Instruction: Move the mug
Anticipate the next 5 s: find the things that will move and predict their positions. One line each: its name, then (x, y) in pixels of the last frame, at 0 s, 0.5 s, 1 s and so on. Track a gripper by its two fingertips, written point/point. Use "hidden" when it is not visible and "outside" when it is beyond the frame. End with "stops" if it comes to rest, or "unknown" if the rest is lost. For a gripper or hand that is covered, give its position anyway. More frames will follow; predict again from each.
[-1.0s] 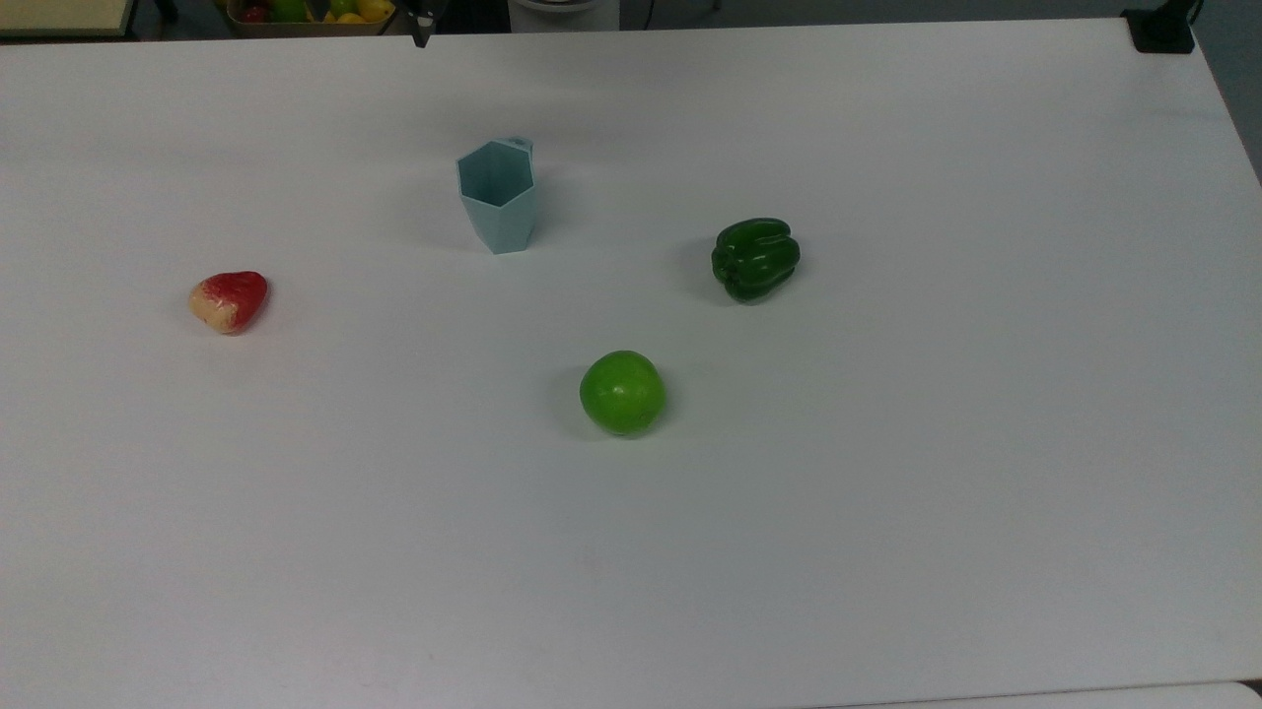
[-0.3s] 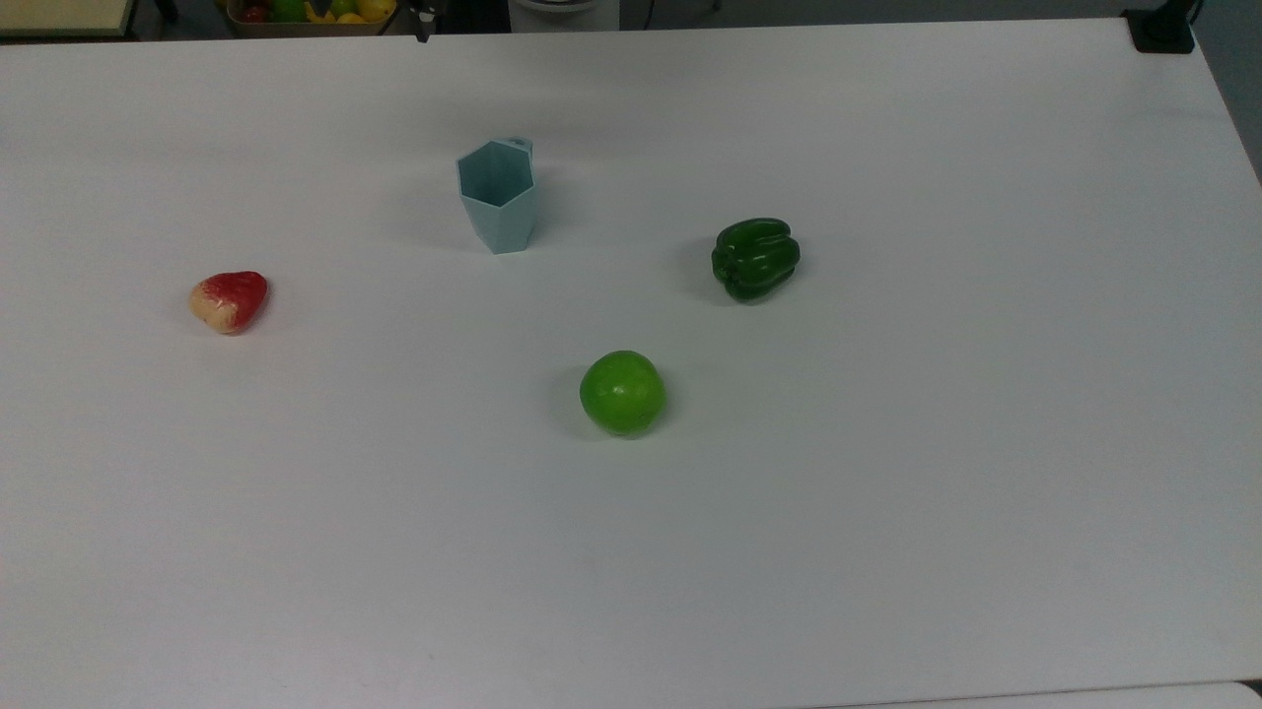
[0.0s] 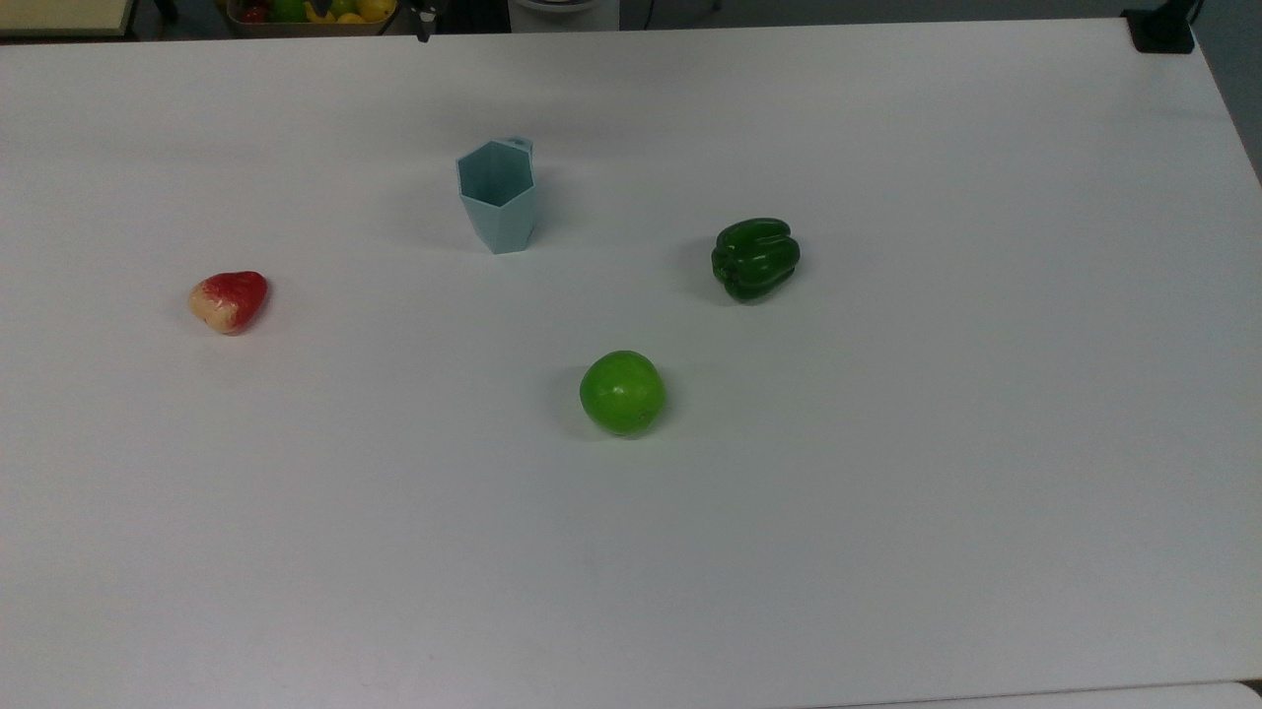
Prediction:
light blue hexagonal mug: (499, 193) (499, 193) (499, 193) (499, 193) (499, 193) (503, 193) (504, 198) (501, 199) (444, 189) (388, 242) (392, 310)
gripper: (330, 15)/(422, 37) (383, 37)/(473, 54) (466, 98)/(548, 116) (490, 122)/(565, 149) (507, 138)/(570, 164) (517, 152)/(560, 170) (527, 159)/(547, 168) (525, 158)/(545, 167) (480, 154)/(501, 164) (430, 201)/(452, 213) (439, 272)/(459, 286)

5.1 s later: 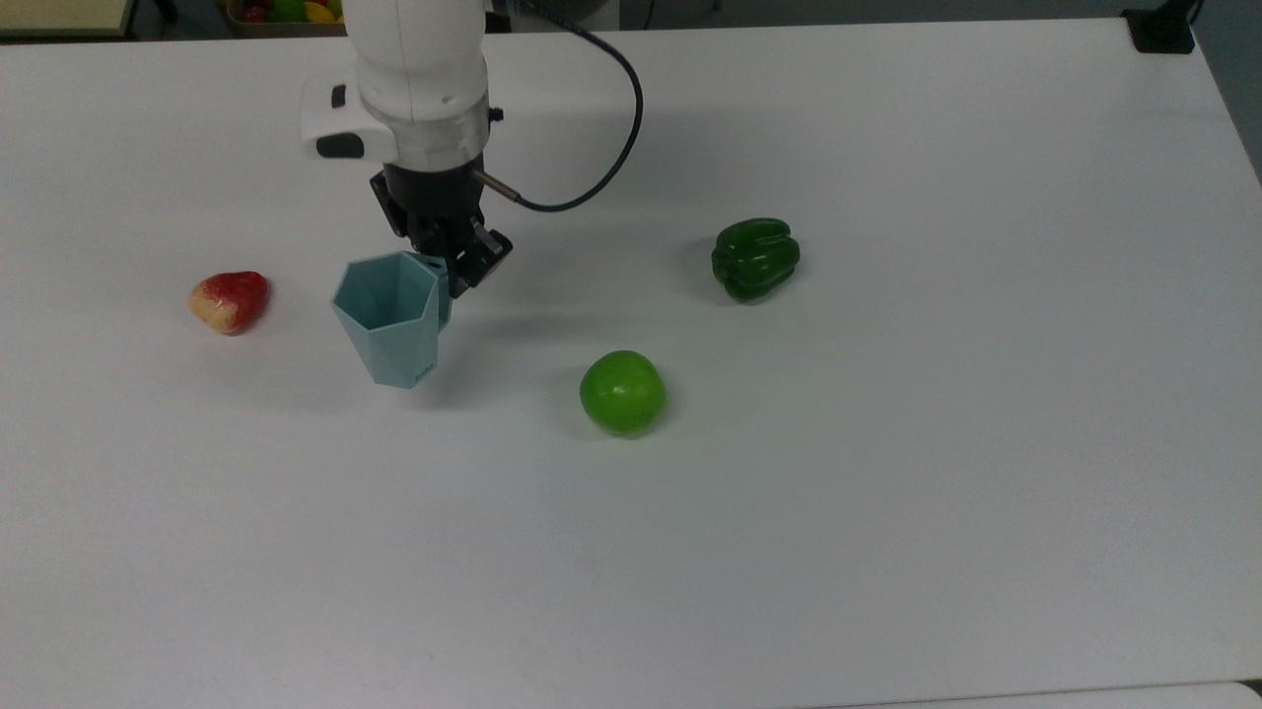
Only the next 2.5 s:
light blue hexagonal mug: (392, 317) (401, 355) (413, 369) (422, 374) stops
gripper: (440, 276)/(460, 290) (450, 317)/(467, 332) (458, 326)/(477, 342) (452, 319)/(486, 348) (421, 237)/(491, 288) (331, 83)/(422, 116)

